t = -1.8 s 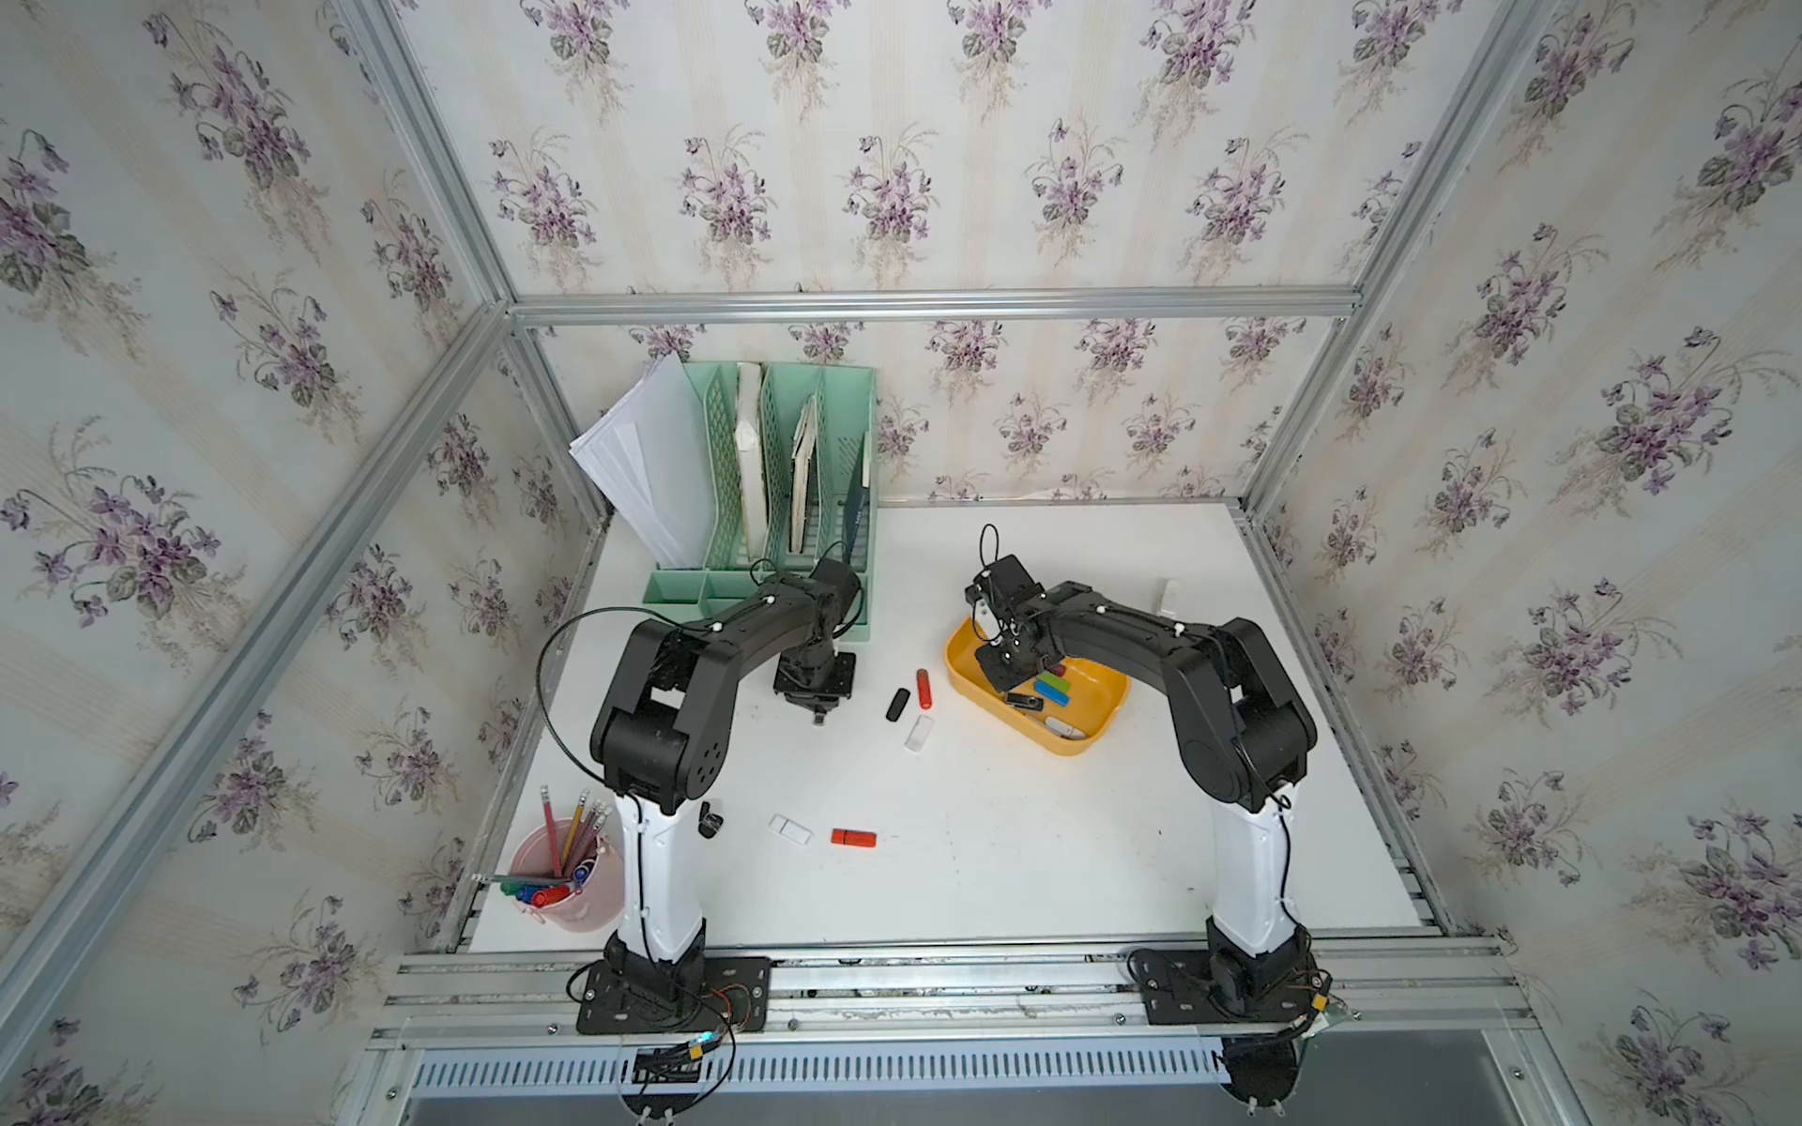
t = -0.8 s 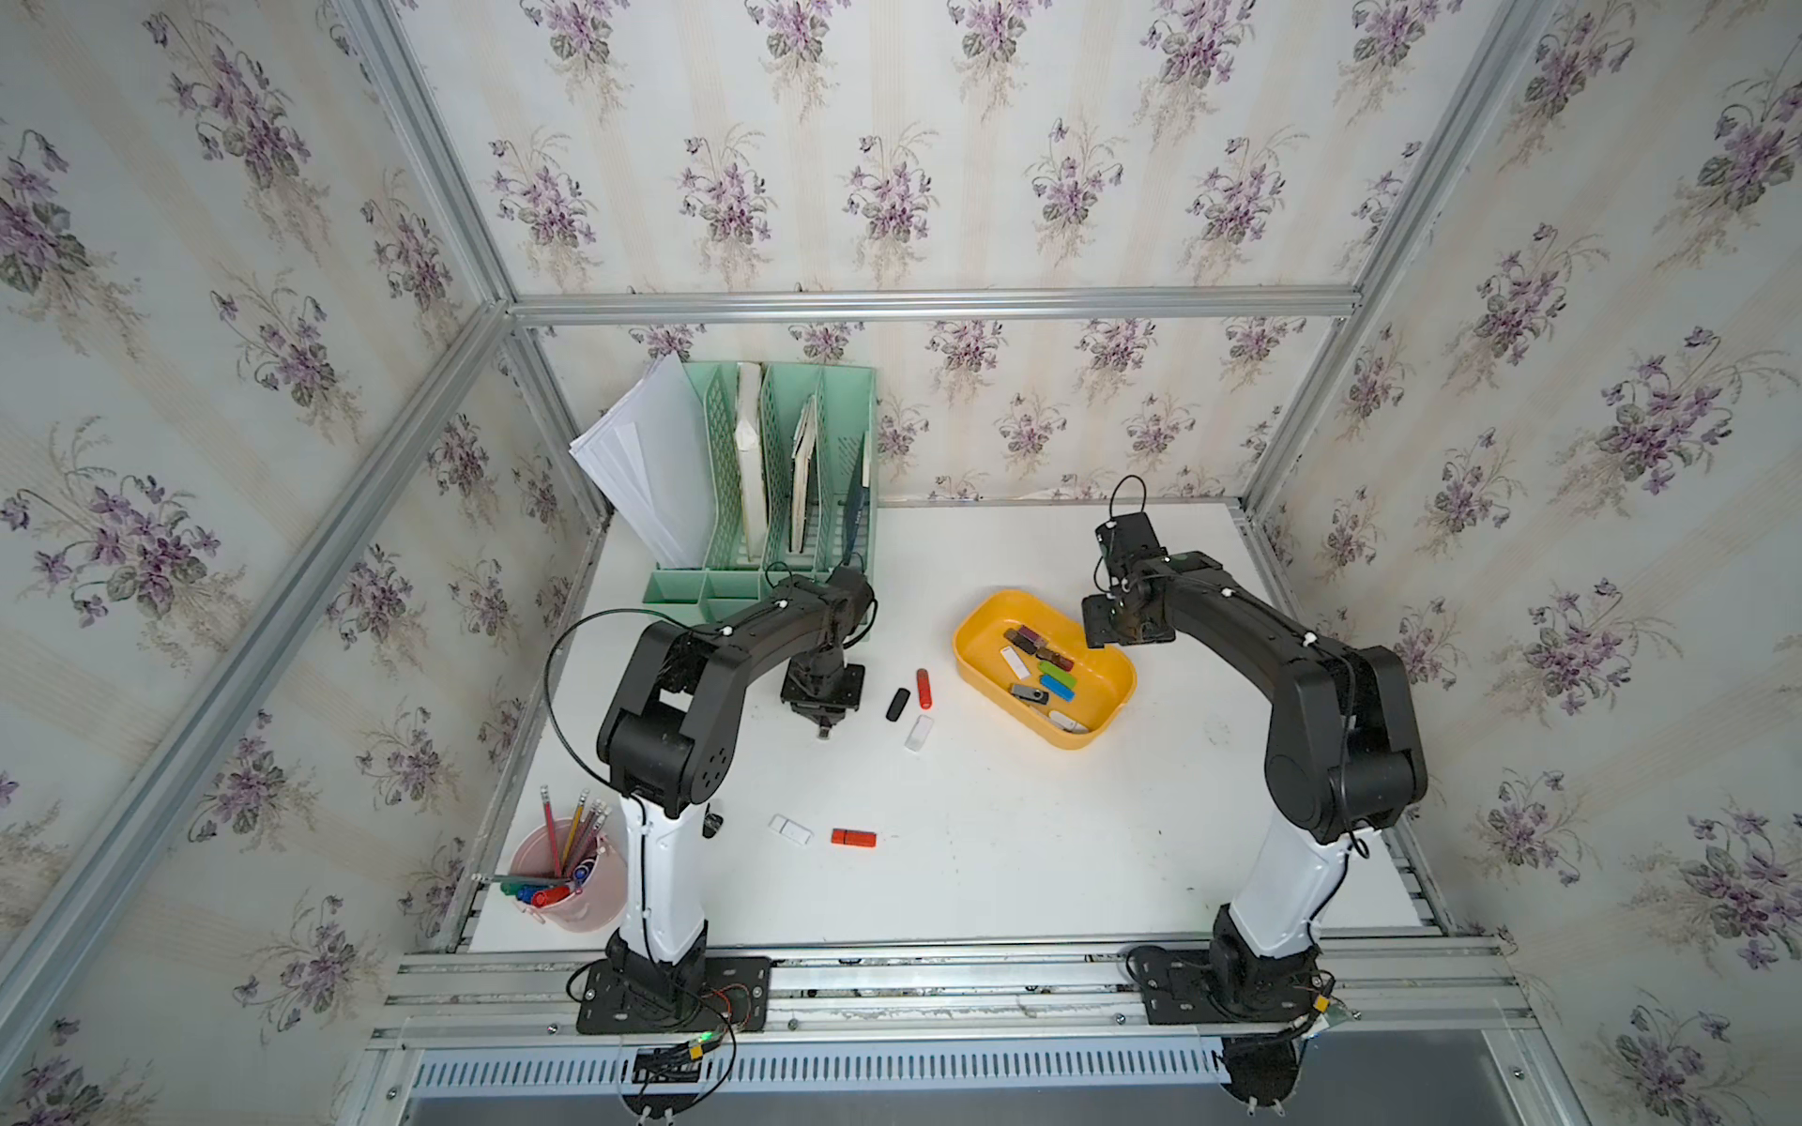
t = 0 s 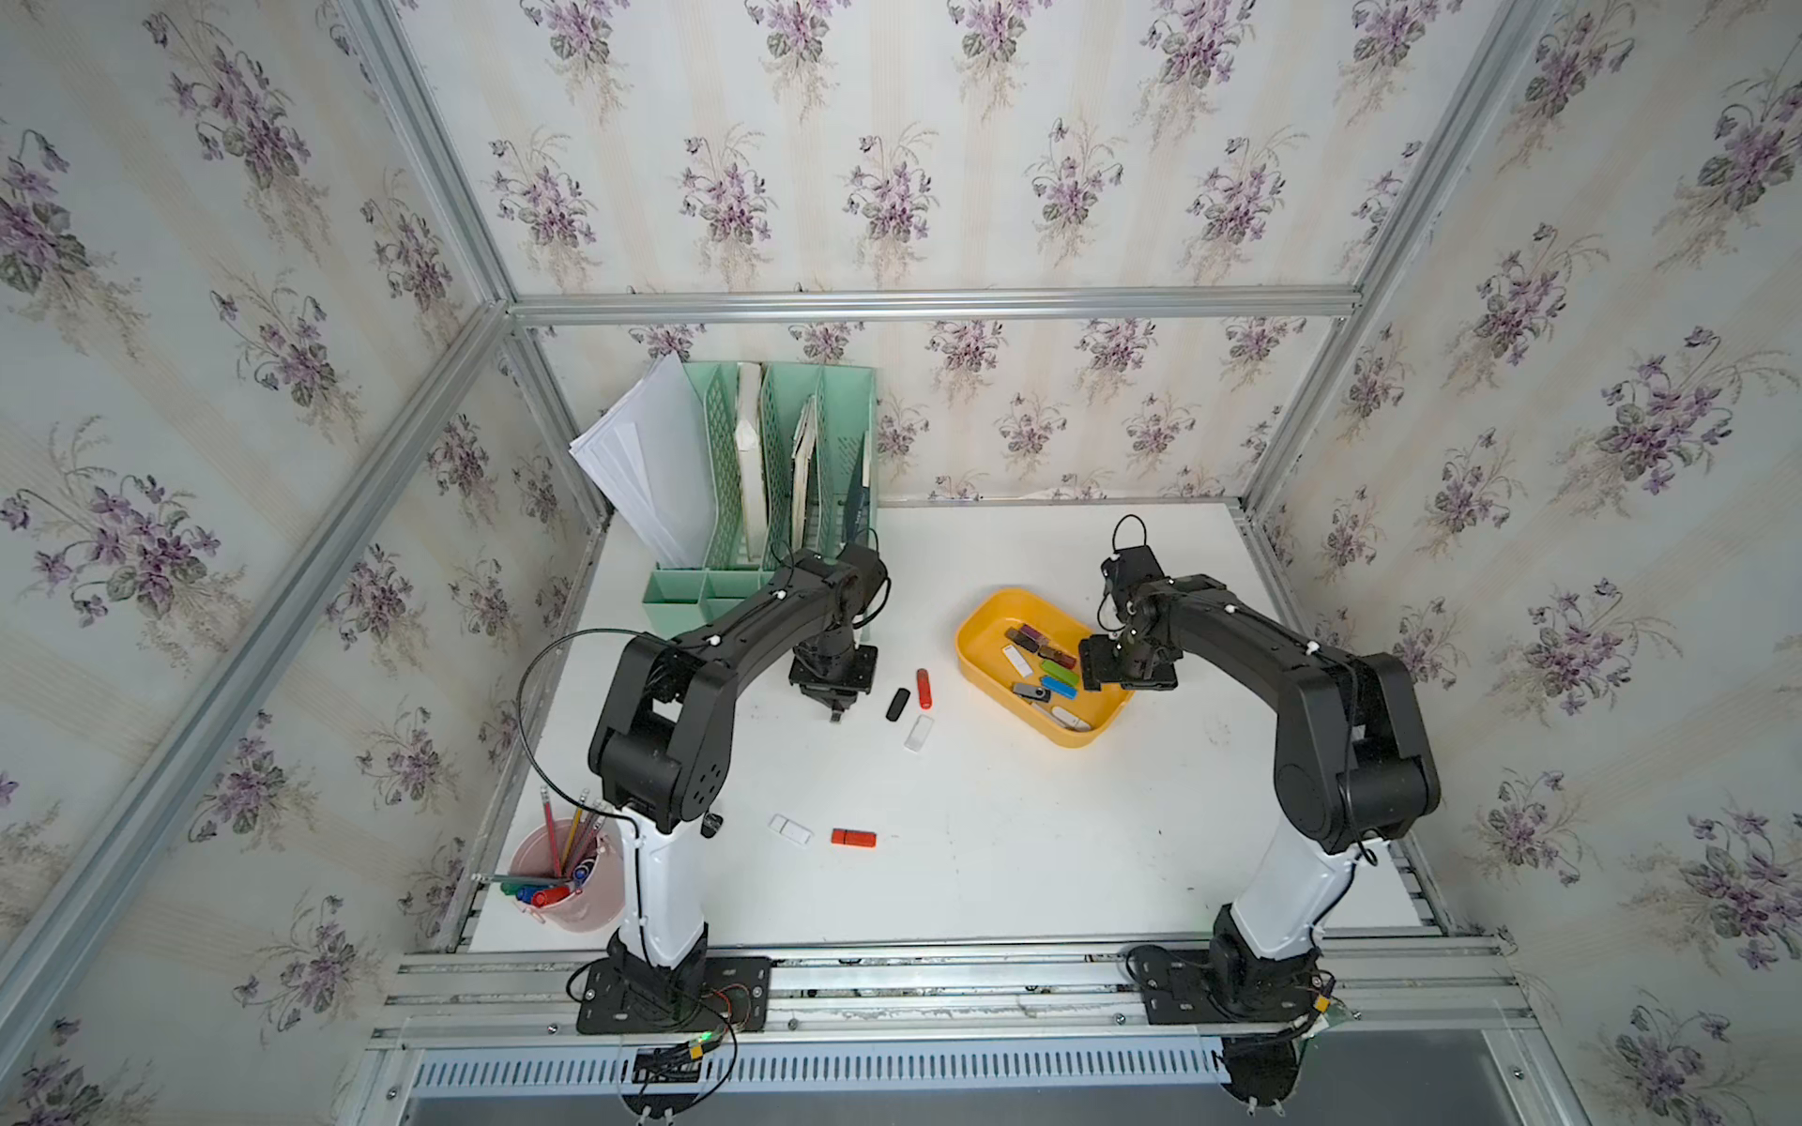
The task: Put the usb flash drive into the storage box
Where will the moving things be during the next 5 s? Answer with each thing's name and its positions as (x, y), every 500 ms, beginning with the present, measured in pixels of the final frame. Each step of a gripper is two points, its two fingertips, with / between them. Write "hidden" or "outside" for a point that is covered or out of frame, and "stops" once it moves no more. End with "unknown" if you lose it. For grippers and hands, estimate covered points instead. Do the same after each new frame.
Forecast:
yellow storage box: (1042, 667) (1029, 666) (1016, 665) stops
purple usb flash drive: (836, 709) (854, 696) (872, 683) (900, 665) (948, 644) (963, 650) stops
robot's left gripper: (833, 702)/(848, 704) (852, 685)/(867, 686) (866, 672)/(882, 674) (896, 655)/(912, 657) (950, 639)/(965, 641) (975, 636)/(990, 637) (966, 643)/(982, 644) (957, 617)/(990, 620) (783, 753)/(843, 756) (717, 830)/(794, 818) (675, 830)/(757, 803)
robot's right gripper: (1087, 683)/(1137, 683) (1074, 700)/(1128, 700) (1059, 685)/(1117, 680) (1040, 688)/(1099, 686) (1072, 658)/(1138, 668) (1078, 669)/(1145, 680) (1078, 680)/(1144, 692) (1064, 684)/(1128, 693) (963, 771)/(1022, 756) (894, 840)/(935, 798) (845, 850)/(873, 811)

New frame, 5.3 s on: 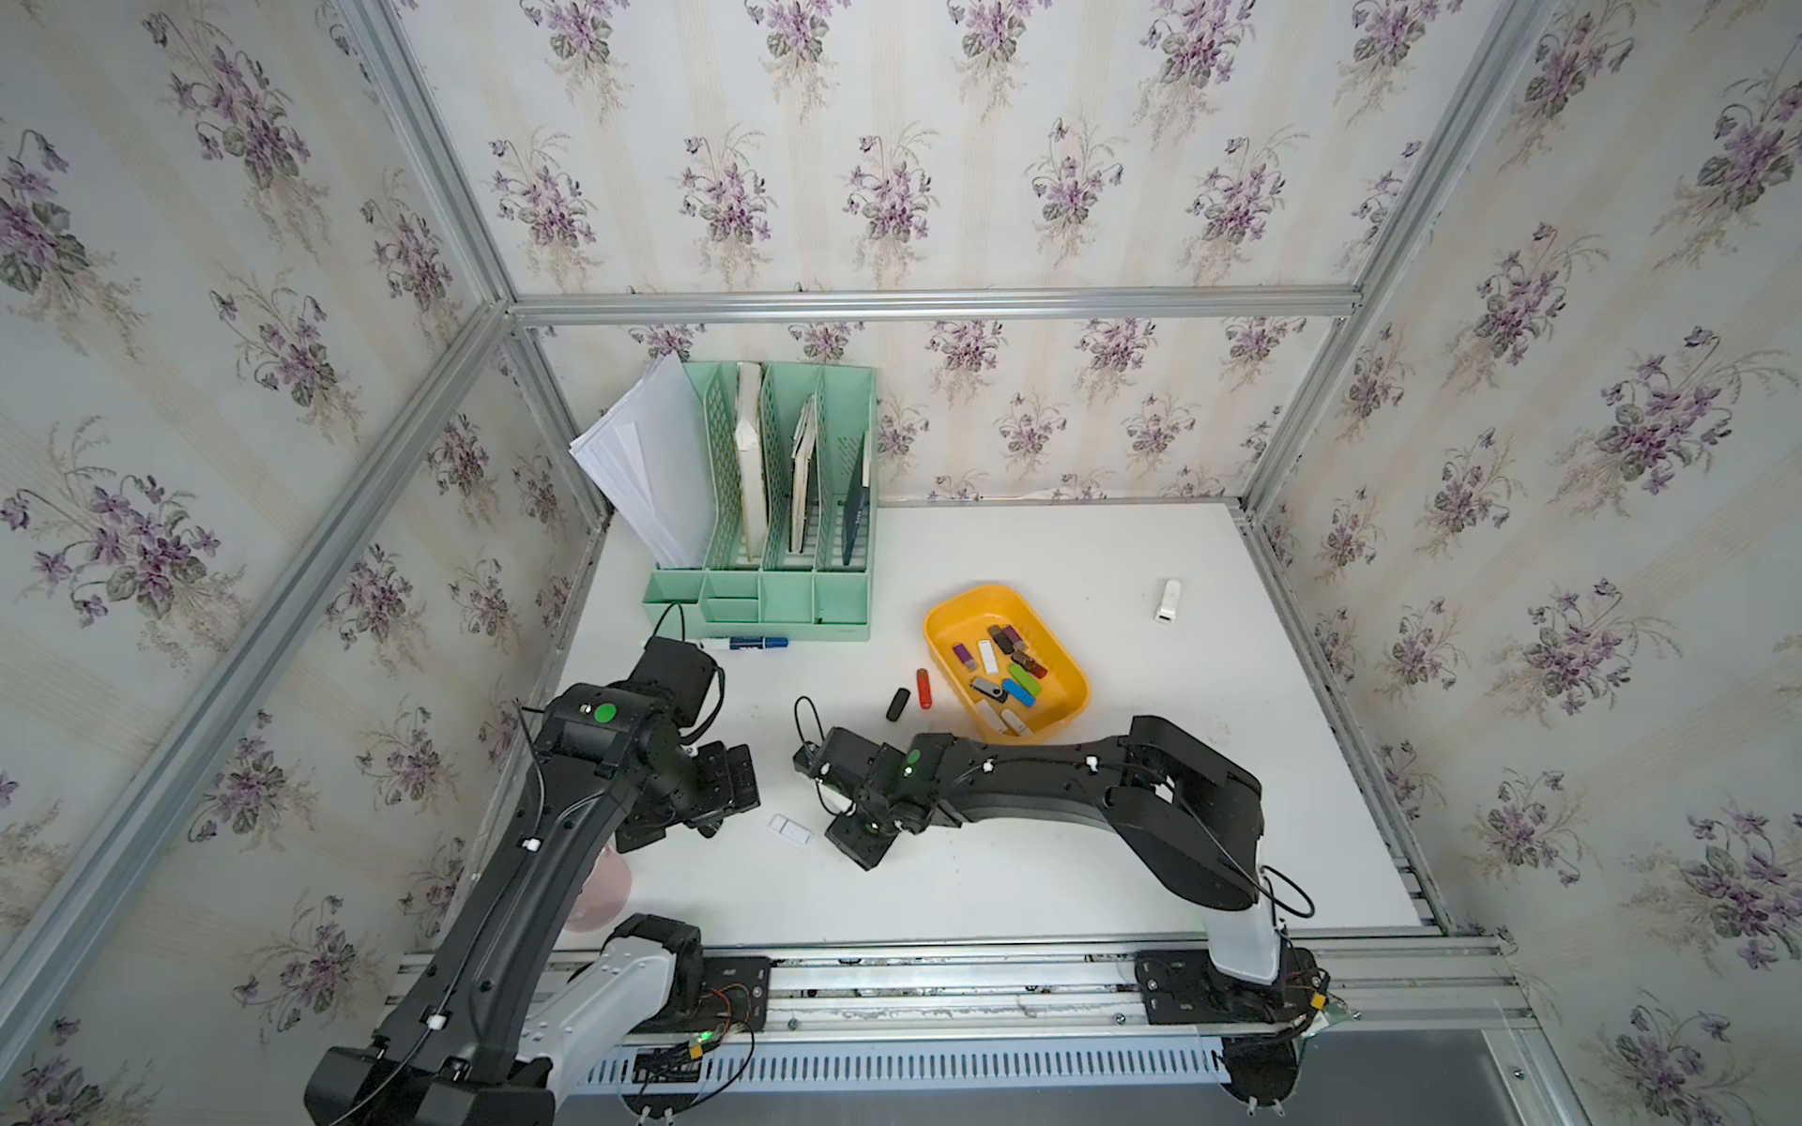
robot's left gripper: (666, 829)/(748, 800) (664, 831)/(746, 803) (665, 838)/(747, 810) (672, 837)/(753, 809) (685, 810)/(764, 783) (692, 799)/(770, 773) (693, 799)/(771, 774) (692, 801)/(770, 777) (692, 802)/(769, 778) (688, 804)/(767, 779) (669, 821)/(752, 791)
robot's right gripper: (841, 849)/(865, 815) (852, 833)/(862, 820) (857, 831)/(865, 821) (884, 755)/(893, 746) (966, 651)/(976, 645) (968, 635)/(977, 631) (963, 639)/(972, 635) (961, 644)/(970, 640) (957, 645)/(982, 634) (953, 661)/(979, 647) (861, 805)/(891, 774)

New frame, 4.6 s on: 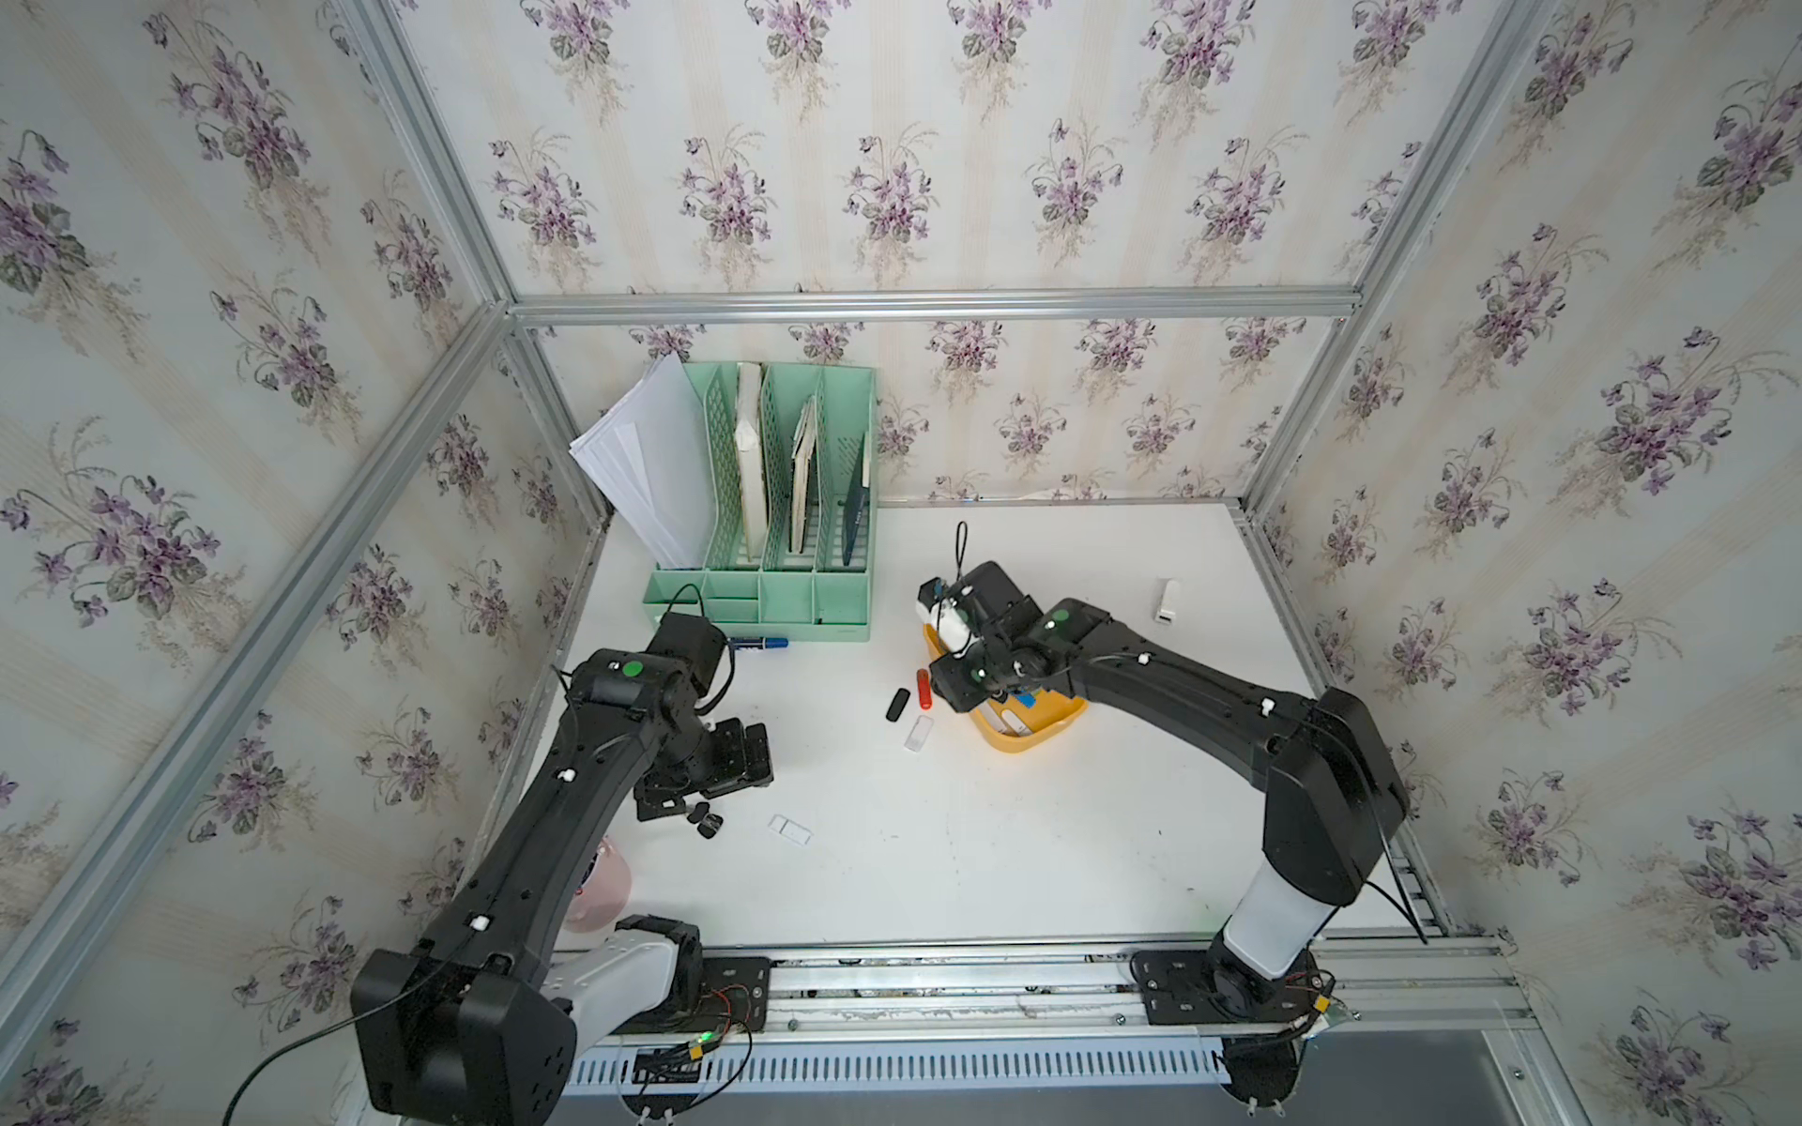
robot's left gripper: (686, 805)/(766, 780) (664, 822)/(747, 790) (660, 807)/(740, 769) (659, 813)/(738, 775) (658, 820)/(737, 783) (658, 822)/(737, 785) (662, 823)/(740, 786) (669, 822)/(746, 784) (684, 809)/(759, 775) (712, 766)/(786, 740) (723, 759)/(795, 734)
robot's right gripper: (932, 688)/(958, 671) (847, 818)/(879, 785) (787, 840)/(818, 804) (780, 841)/(803, 815) (785, 833)/(804, 810) (797, 820)/(812, 804) (825, 793)/(837, 783) (867, 771)/(878, 762) (905, 691)/(917, 685) (977, 628)/(989, 624) (989, 644)/(1001, 641)

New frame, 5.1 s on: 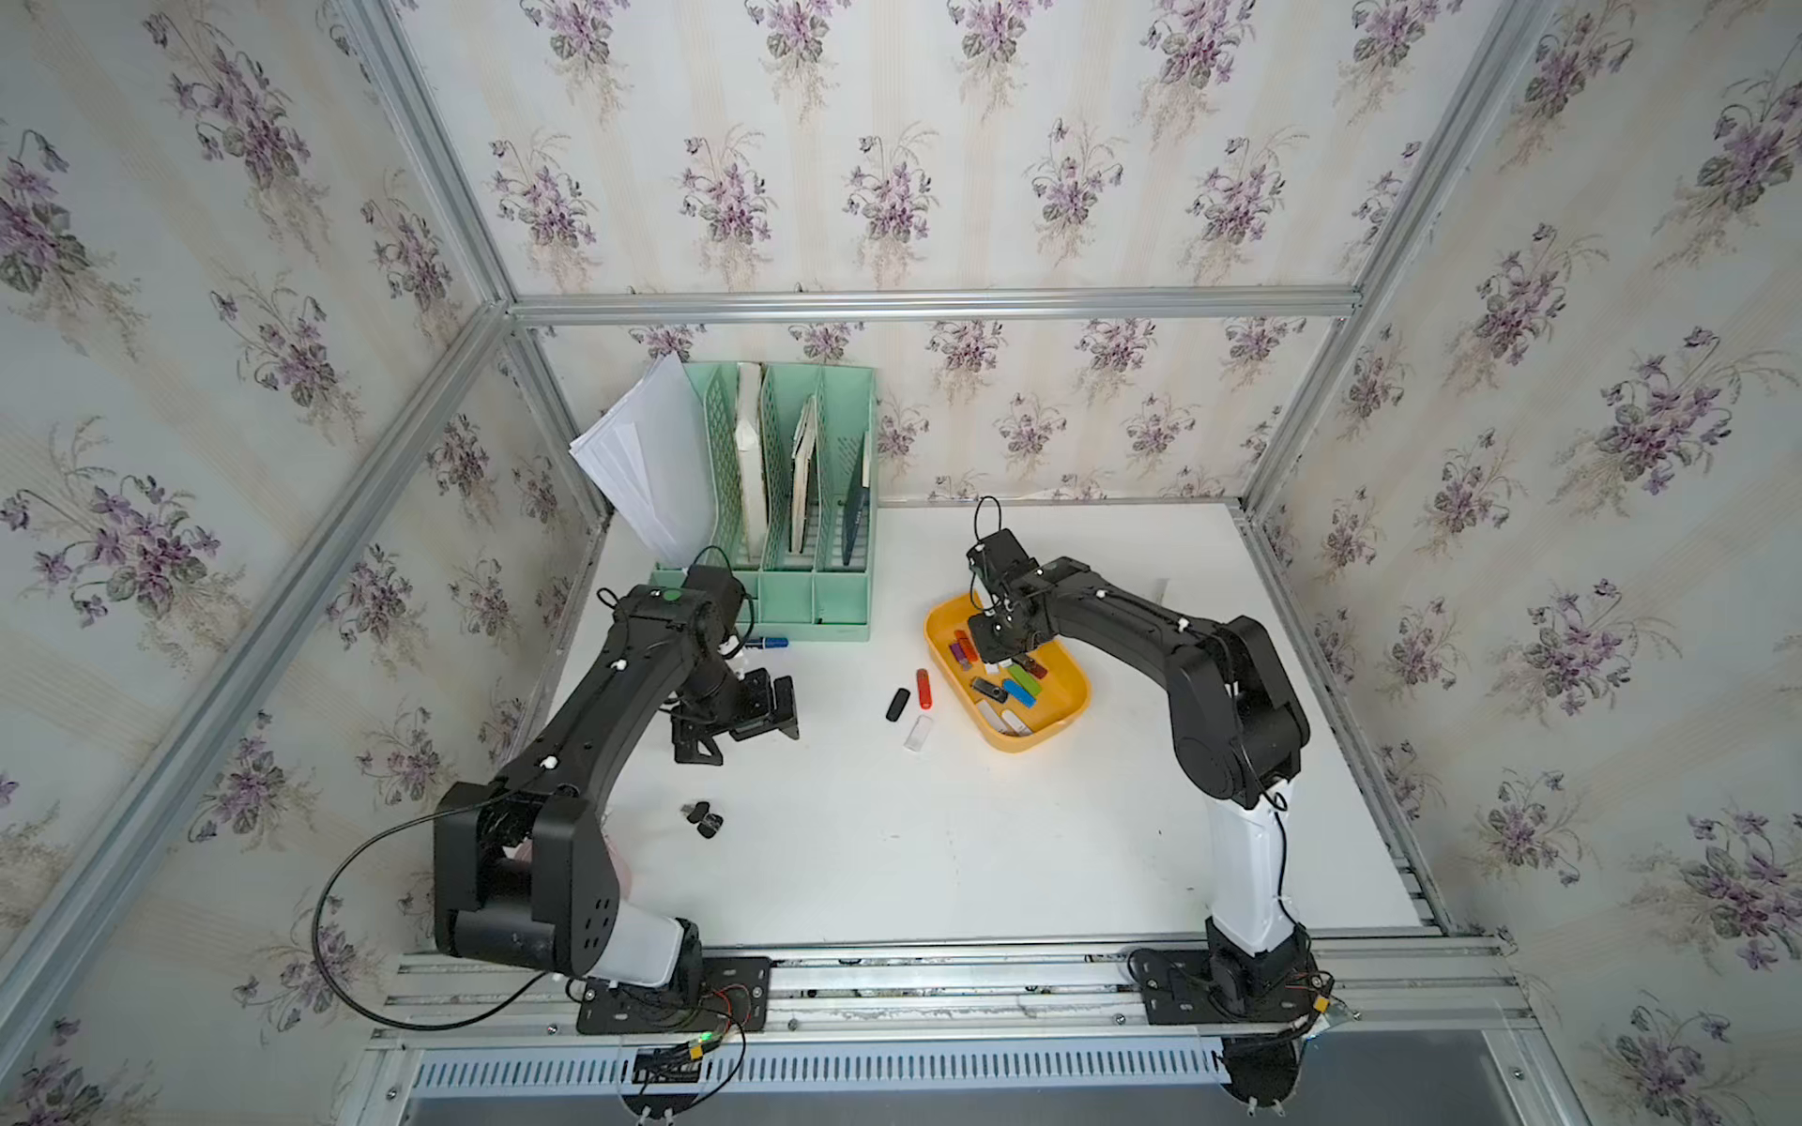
yellow storage box: (1005, 667) (1005, 667) (1005, 667) (1005, 667) (1011, 666) (1017, 665) (1035, 653) (1050, 642) (1048, 647) (1045, 647) (1038, 670)
white usb flash drive: hidden hidden hidden (1005, 667) (1007, 664) (1010, 660) (1022, 650) (1033, 642) (1033, 647) hidden hidden
robot's right gripper: (990, 646)/(1002, 642) (1008, 650)/(1019, 646) (998, 654)/(1010, 650) (989, 644)/(1019, 634) (1014, 661)/(1073, 646) (1065, 681)/(1133, 671) (1103, 634)/(1170, 630) (1108, 632)/(1177, 633) (991, 625)/(1053, 614) (926, 664)/(979, 645) (938, 731)/(983, 708)

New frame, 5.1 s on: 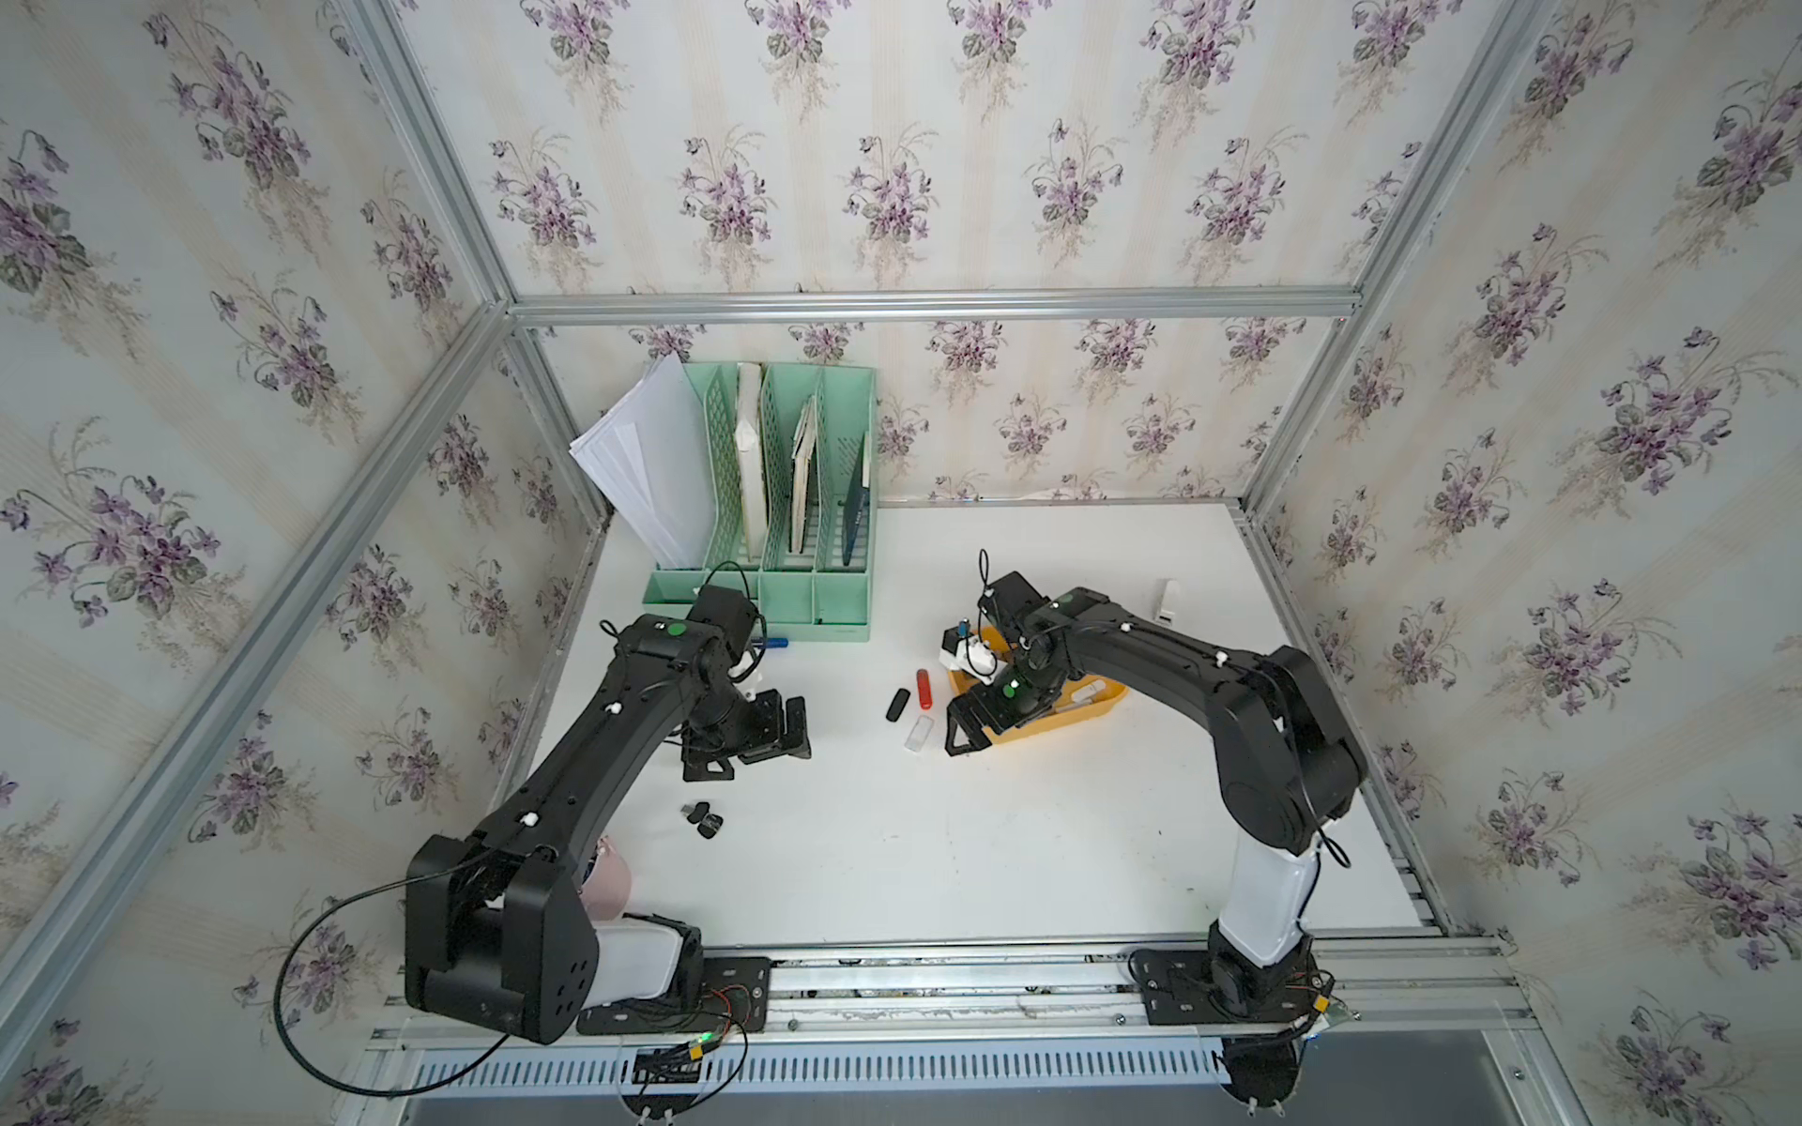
purple usb flash drive: hidden hidden (1002, 729) (1008, 723) (1008, 723) (1008, 723) (1015, 723) (1034, 723) stops
red usb flash drive: hidden hidden (988, 718) (994, 715) (994, 715) (994, 715) (1001, 715) (1020, 717) stops
robot's left gripper: (735, 773)/(808, 753) (738, 770)/(811, 751) (771, 747)/(840, 733) (781, 749)/(849, 736) (792, 752)/(860, 742) (821, 702)/(886, 702) (857, 666)/(921, 672) (895, 681)/(958, 692) (857, 706)/(915, 716) (867, 694)/(910, 704) (871, 694)/(909, 703)
robot's right gripper: (949, 749)/(993, 726) (1023, 674)/(1091, 665) (1110, 743)/(1186, 752) (1120, 685)/(1189, 706) (1113, 611)/(1178, 632) (1090, 676)/(1159, 695) (1095, 698)/(1165, 722) (1098, 705)/(1169, 729) (1083, 705)/(1151, 728) (1060, 709)/(1127, 729) (1043, 710)/(1108, 728)

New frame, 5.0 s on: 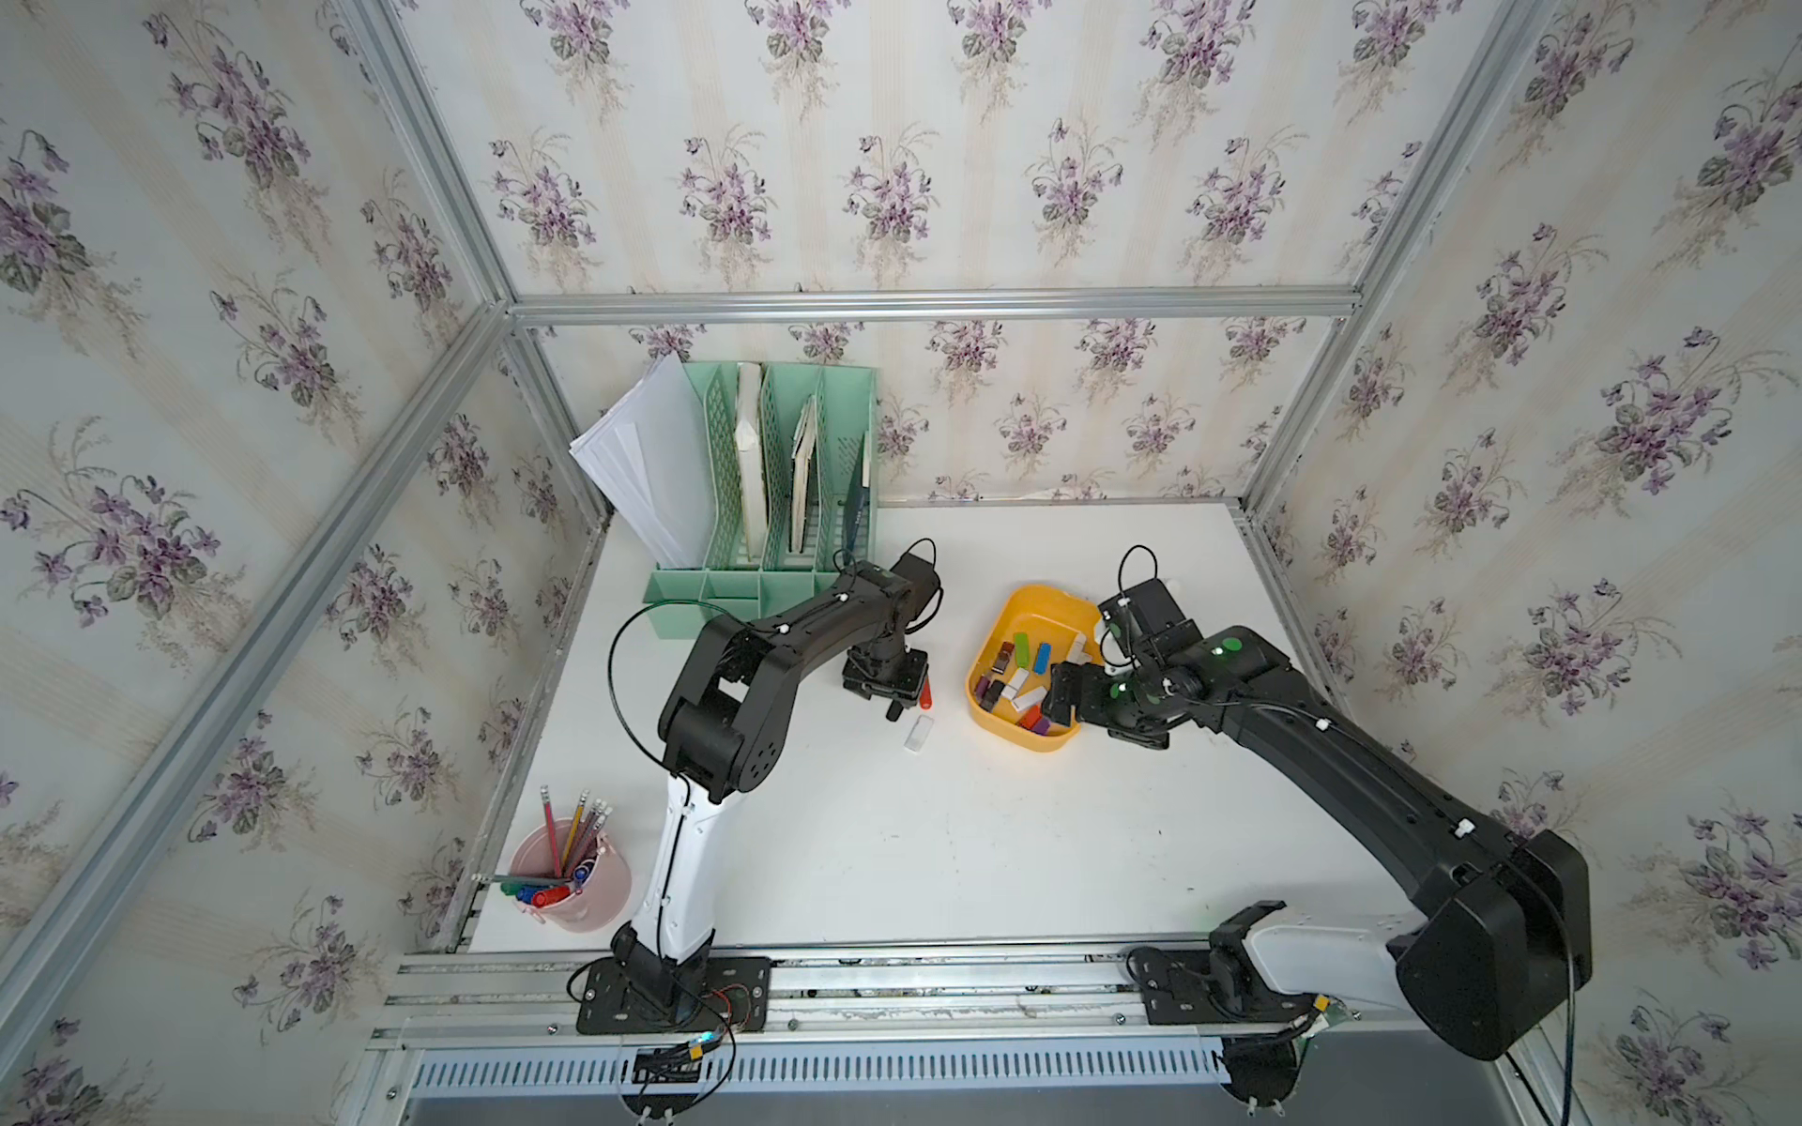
black usb flash drive: (898, 704) (887, 704) (876, 712) (821, 733) (793, 746) stops
robot's left gripper: (871, 694)/(909, 703) (878, 698)/(899, 704) (868, 708)/(884, 712) (810, 731)/(827, 733) (783, 743)/(800, 744) stops
robot's right gripper: (1043, 710)/(1108, 728) (1024, 725)/(1089, 740) (996, 734)/(1059, 742) (921, 729)/(978, 731) (894, 736)/(944, 736) (896, 729)/(943, 726) (906, 734)/(941, 730) (916, 734)/(935, 732) (914, 731)/(930, 729) (943, 657)/(959, 657) (1045, 642)/(1061, 643)

